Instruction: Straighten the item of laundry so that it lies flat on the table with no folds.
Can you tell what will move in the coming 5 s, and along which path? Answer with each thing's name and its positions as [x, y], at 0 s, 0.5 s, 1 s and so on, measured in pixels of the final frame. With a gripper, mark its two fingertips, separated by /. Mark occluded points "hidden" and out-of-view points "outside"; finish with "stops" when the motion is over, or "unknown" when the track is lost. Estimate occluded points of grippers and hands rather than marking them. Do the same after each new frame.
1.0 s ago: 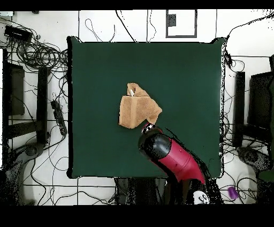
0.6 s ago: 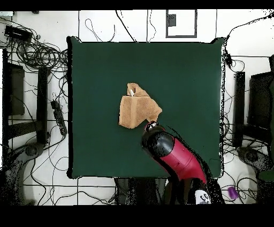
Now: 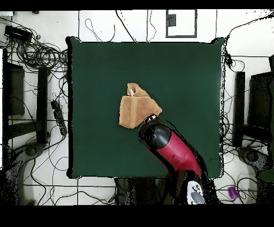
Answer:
gripper: [156, 122]/[162, 129] [154, 115]/[158, 122] [153, 109]/[157, 117] [149, 101]/[152, 109] [147, 98]/[150, 106] [146, 97]/[148, 105] [143, 96]/[145, 104] [138, 94]/[140, 103] stops

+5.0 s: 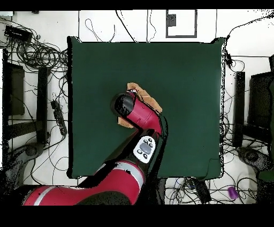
tan towel: [137, 108] [137, 107] [137, 107] [137, 106] [137, 106] [137, 106] [137, 106] [137, 106] [135, 103] [127, 96] [122, 94]
gripper: [138, 95]/[139, 103] [137, 94]/[139, 102] [137, 94]/[139, 102] [138, 95]/[139, 102] [139, 99]/[139, 99] [138, 99]/[138, 99] [138, 99]/[138, 99] [138, 98]/[138, 98] [137, 95]/[137, 95] [128, 89]/[128, 89] [120, 85]/[120, 85]

